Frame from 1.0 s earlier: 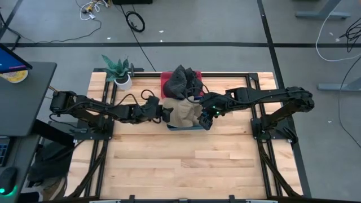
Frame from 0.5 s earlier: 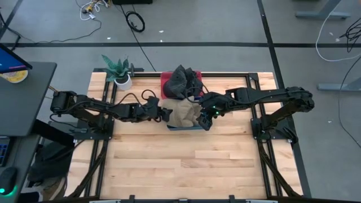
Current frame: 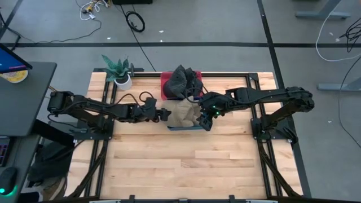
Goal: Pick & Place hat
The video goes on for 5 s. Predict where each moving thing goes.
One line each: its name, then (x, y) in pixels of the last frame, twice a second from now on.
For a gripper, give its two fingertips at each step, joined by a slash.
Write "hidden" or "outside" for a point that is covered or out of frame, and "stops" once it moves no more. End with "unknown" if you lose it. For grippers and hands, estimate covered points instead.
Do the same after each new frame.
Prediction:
robot's left gripper: (165, 111)/(172, 112) (157, 105)/(164, 105) (152, 99)/(158, 101) (156, 104)/(160, 109) (156, 105)/(156, 105) (141, 109)/(141, 109) (127, 106)/(127, 106) (134, 112)/(134, 112) (135, 114)/(135, 114) (135, 110)/(135, 110) (135, 110)/(135, 110)
robot's right gripper: (197, 120)/(200, 112) (198, 121)/(201, 112) (201, 123)/(204, 115) (199, 116)/(202, 109) (196, 112)/(200, 105) (193, 111)/(197, 105) (193, 111)/(197, 105) (193, 111)/(197, 106) (193, 111)/(198, 105) (198, 121)/(198, 121) (203, 121)/(203, 121)

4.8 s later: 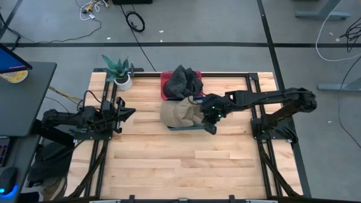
robot's right gripper: (202, 123)/(202, 123) (210, 121)/(210, 121) (221, 112)/(221, 112) (230, 108)/(230, 108) (235, 106)/(235, 106) (231, 113)/(231, 113) (225, 119)/(225, 119) stops

